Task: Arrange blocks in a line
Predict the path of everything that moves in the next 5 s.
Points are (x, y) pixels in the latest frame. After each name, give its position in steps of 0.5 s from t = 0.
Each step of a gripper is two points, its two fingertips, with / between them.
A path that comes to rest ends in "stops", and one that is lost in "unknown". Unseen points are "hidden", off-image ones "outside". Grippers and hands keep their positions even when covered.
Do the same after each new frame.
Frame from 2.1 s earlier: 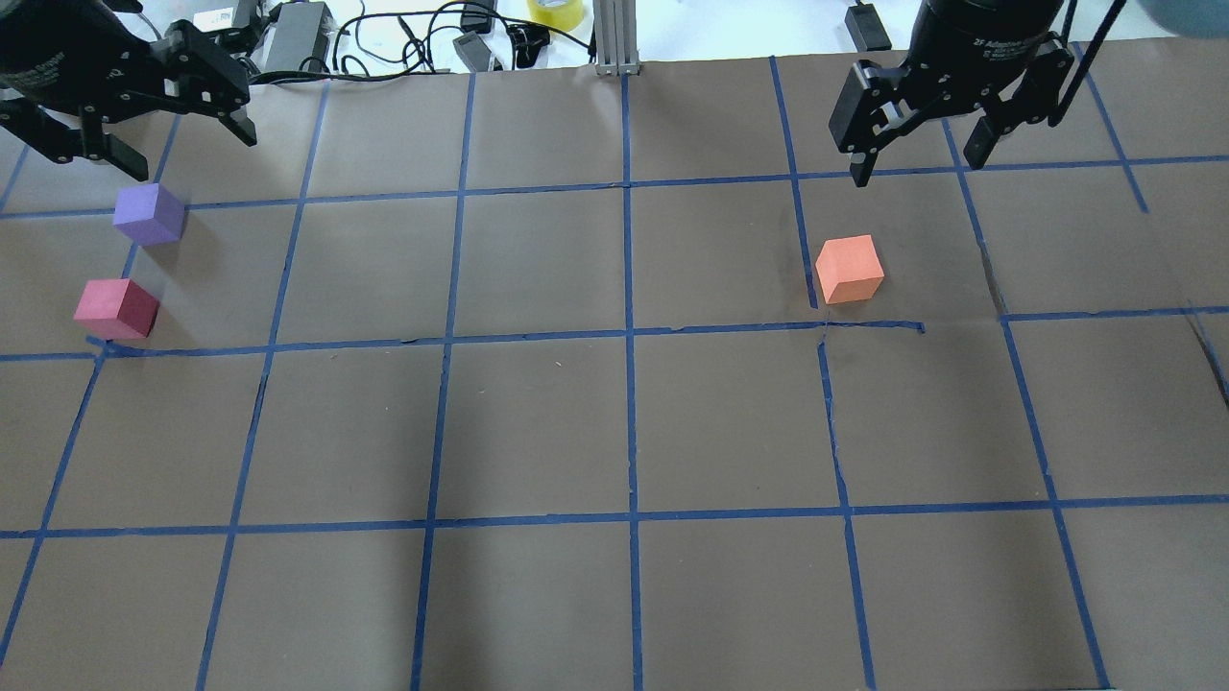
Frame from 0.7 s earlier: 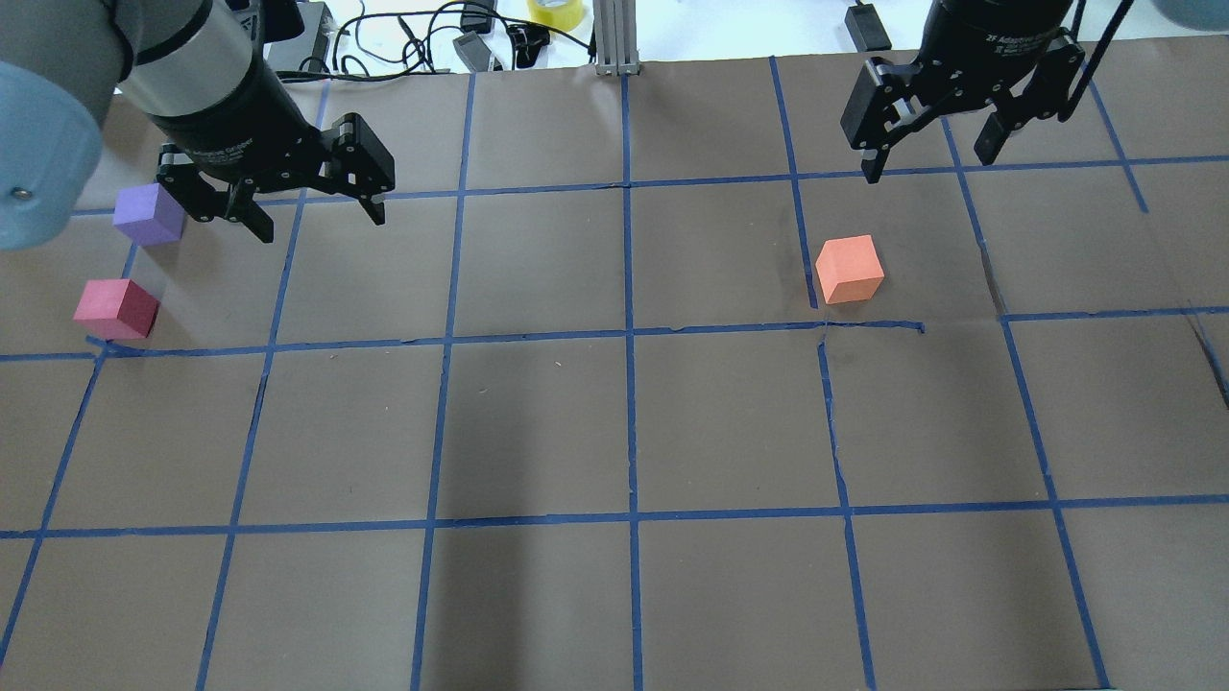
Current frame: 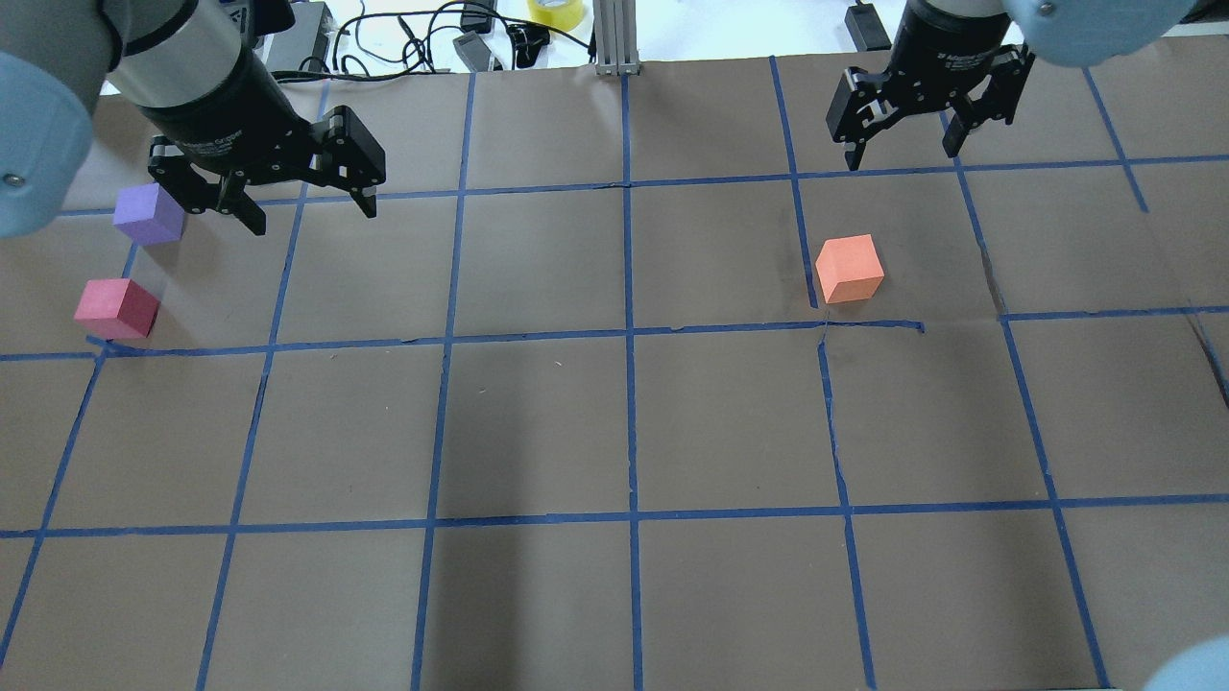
orange block: (849, 269) (849, 269) (849, 269) (849, 267) (827, 250) (749, 232) (636, 249) (606, 276) (604, 285) stops
robot's left gripper: (267, 227)/(368, 209) (267, 232)/(368, 214) (270, 234)/(370, 215) (269, 233)/(369, 215) (268, 233)/(368, 215) (267, 236)/(367, 218) (265, 237)/(366, 218) (266, 235)/(365, 217) (264, 255)/(365, 237) (265, 260)/(366, 243) (267, 264)/(367, 247)
robot's right gripper: (855, 165)/(943, 153) (829, 222)/(900, 210) (818, 254)/(883, 240) (820, 256)/(879, 241) (825, 233)/(862, 226) (736, 208)/(773, 206) (624, 232)/(659, 234) (595, 261)/(630, 262) (593, 270)/(628, 269) (581, 268)/(638, 262) (612, 203)/(682, 200)

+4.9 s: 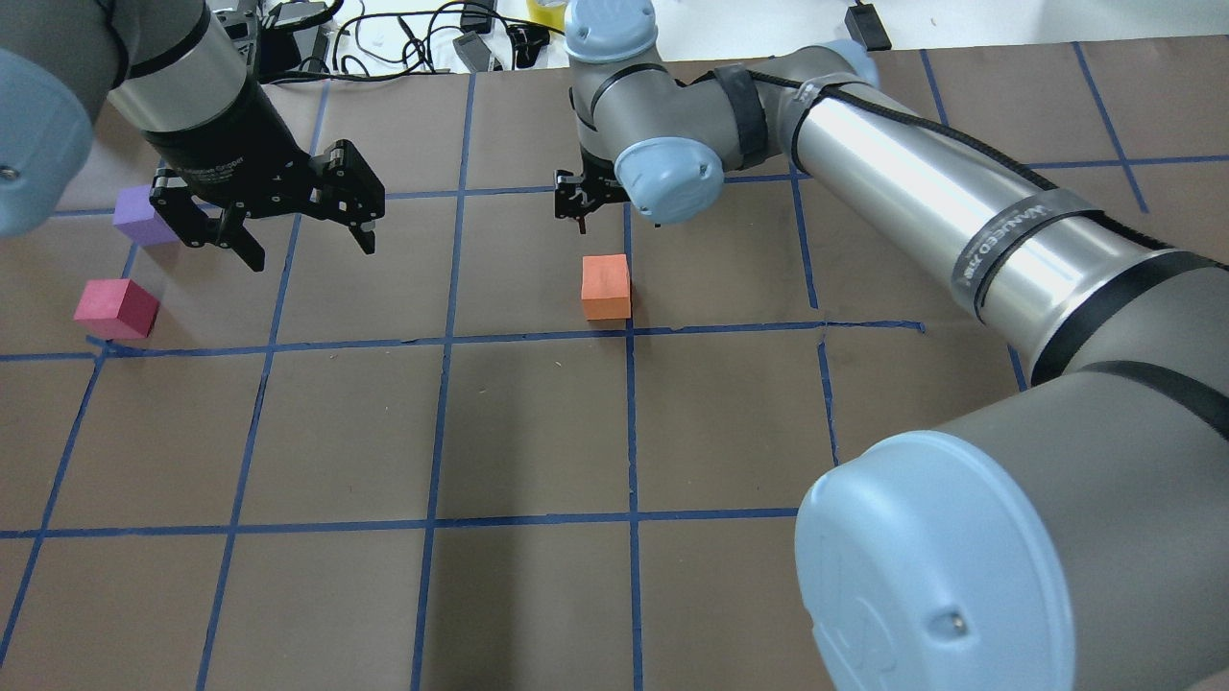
orange block: (605, 286) (605, 286) (605, 286) (605, 286) (605, 286) (605, 286) (605, 287) (599, 278) (563, 246) (350, 197) (244, 194)
robot's left gripper: (265, 262)/(366, 245) (273, 258)/(372, 240) (306, 220)/(398, 203) (432, 220)/(515, 204) (516, 262)/(592, 250) (554, 274)/(623, 265) (572, 292)/(637, 285) (578, 282)/(619, 279) (514, 232)/(549, 227) (324, 190)/(361, 182) (164, 203)/(202, 195)
robot's right gripper: (591, 230)/(658, 224) (714, 152)/(791, 151) (820, 130)/(918, 121) (849, 166)/(952, 157) stops

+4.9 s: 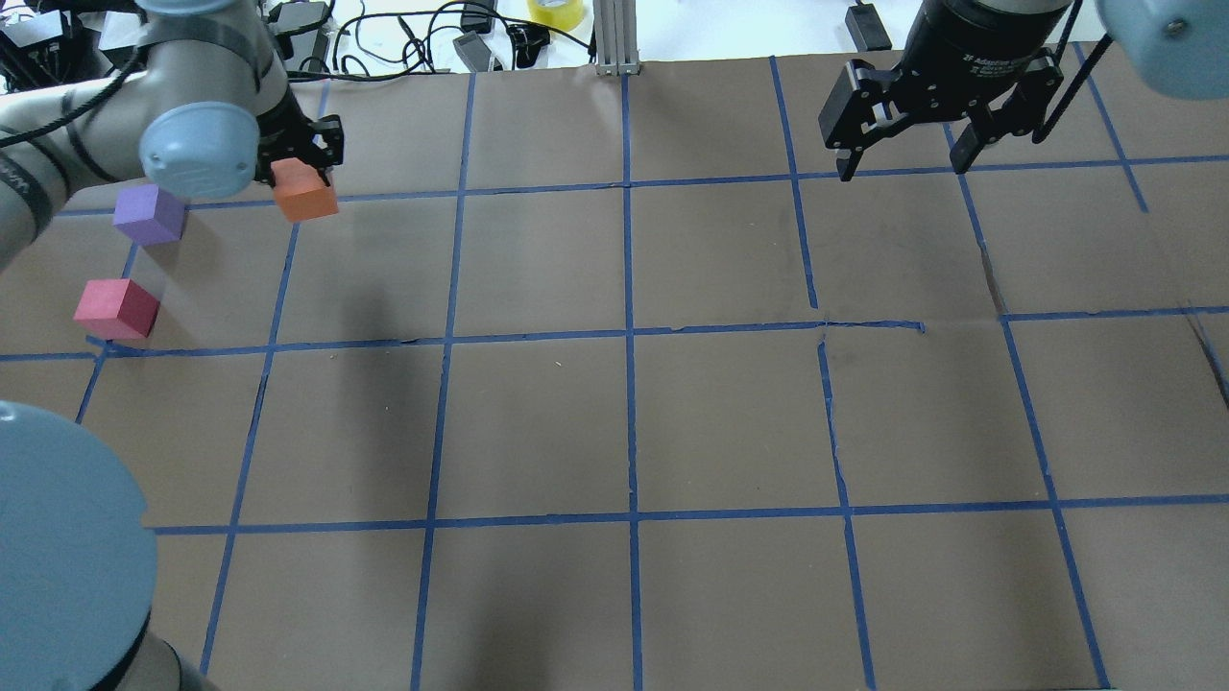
orange block: (301, 188) (126, 207) (119, 219) (115, 232) (122, 246) (135, 253) stops
robot's left gripper: (203, 199)/(242, 190) (97, 209)/(135, 201) (88, 227)/(124, 219) (91, 237)/(127, 231) (105, 251)/(140, 246) (117, 257)/(150, 253) (111, 259)/(144, 256) (104, 260)/(138, 257) (113, 262)/(146, 259) (98, 258)/(151, 253) (51, 227)/(121, 221)

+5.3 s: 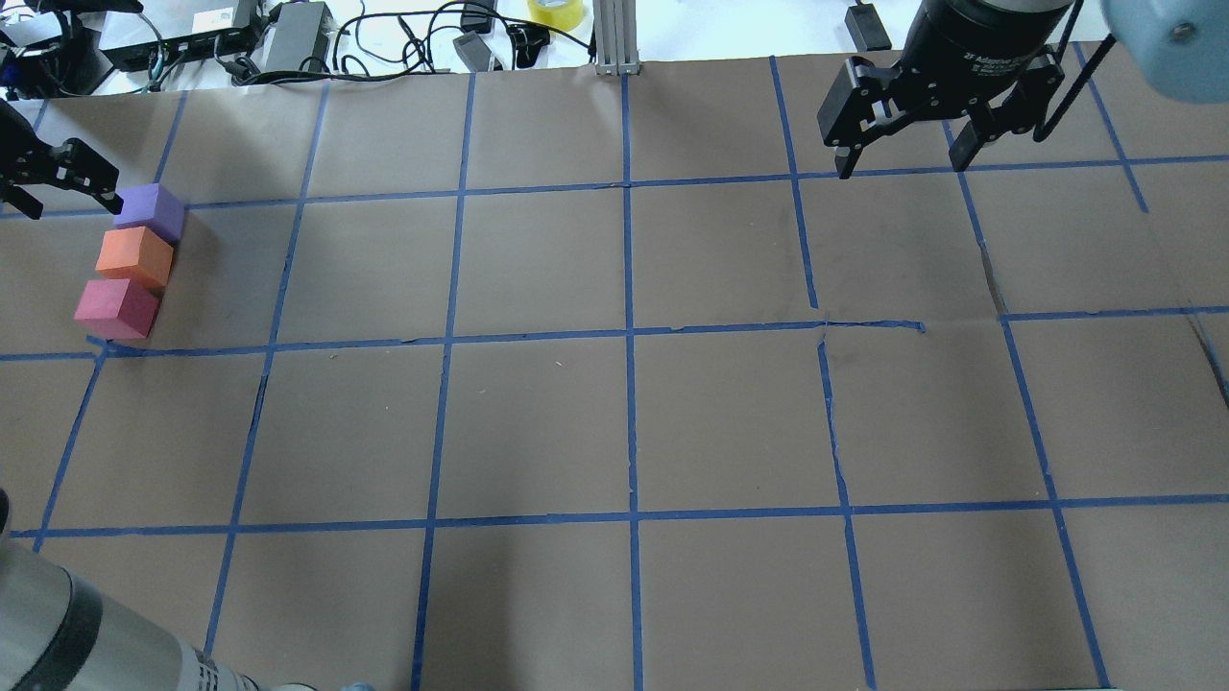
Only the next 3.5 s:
robot's left gripper: (40, 206)/(118, 200) (120, 164)/(214, 149) (287, 193)/(386, 183) (293, 223)/(395, 213) (283, 230)/(386, 222) stops

